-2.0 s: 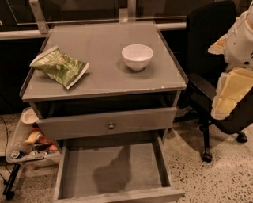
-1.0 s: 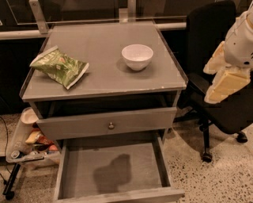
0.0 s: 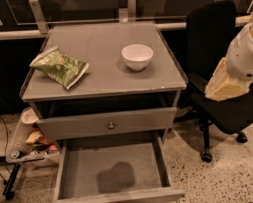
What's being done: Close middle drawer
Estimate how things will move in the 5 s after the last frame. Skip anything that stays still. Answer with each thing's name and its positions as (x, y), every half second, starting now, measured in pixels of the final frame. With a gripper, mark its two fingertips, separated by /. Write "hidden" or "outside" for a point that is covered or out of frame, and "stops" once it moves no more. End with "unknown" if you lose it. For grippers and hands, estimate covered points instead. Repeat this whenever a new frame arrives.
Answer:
robot gripper: (205, 92)/(207, 97) (200, 129)/(202, 134) (191, 172)/(193, 177) (191, 187)/(193, 192) (186, 197)/(188, 201) outside outside outside outside outside outside

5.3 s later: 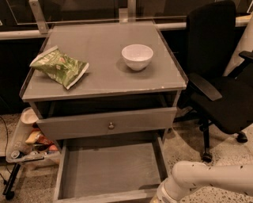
grey wooden drawer with metal knob: (114, 169) (114, 169) (114, 168) (114, 166) (114, 165) (114, 164) (113, 163) (113, 160) (113, 158) (113, 156) (113, 153)
robot gripper: outside outside outside (155, 197)/(145, 201) (155, 199)/(145, 201) (151, 198)/(145, 201) (147, 195)/(147, 200) (145, 193)/(145, 197) (143, 191)/(143, 194) (142, 187)/(142, 190) (141, 183)/(142, 186)

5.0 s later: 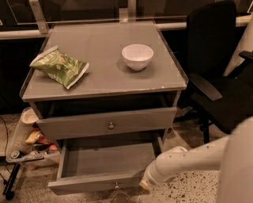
grey wooden drawer with metal knob: (113, 153) (113, 149) (113, 147) (113, 146) (113, 146) (112, 141) (112, 138) (112, 138) (112, 138) (112, 138) (112, 136)
robot gripper: (141, 183)/(142, 186) (140, 177)/(141, 180) (139, 175)/(140, 178) (139, 174)/(140, 177) (143, 170)/(136, 185) (145, 163)/(134, 191) (144, 163)/(135, 188) (141, 170)/(138, 180) (140, 172)/(140, 175) (141, 166)/(142, 168) (142, 159)/(143, 162)

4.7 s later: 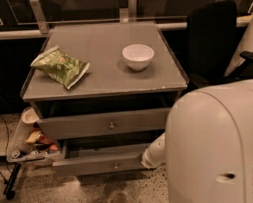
grey wooden drawer with metal knob: (112, 138) (112, 135) (112, 134) (112, 134) (112, 131) (111, 128) stops
robot gripper: (142, 162)/(143, 165) (142, 159)/(143, 161) (142, 158)/(143, 161) (142, 157)/(142, 161) (145, 152)/(139, 168) (147, 147)/(136, 173) (146, 149)/(137, 170) (143, 156)/(141, 163) (143, 156)/(144, 159) (144, 152)/(144, 154) (144, 149)/(145, 152)

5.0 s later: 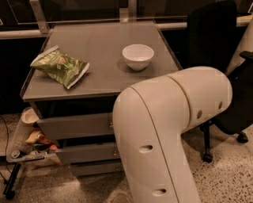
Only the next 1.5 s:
robot gripper: (144, 149)/(145, 152) (145, 149)/(144, 153) (147, 145)/(141, 160) (149, 141)/(138, 165)

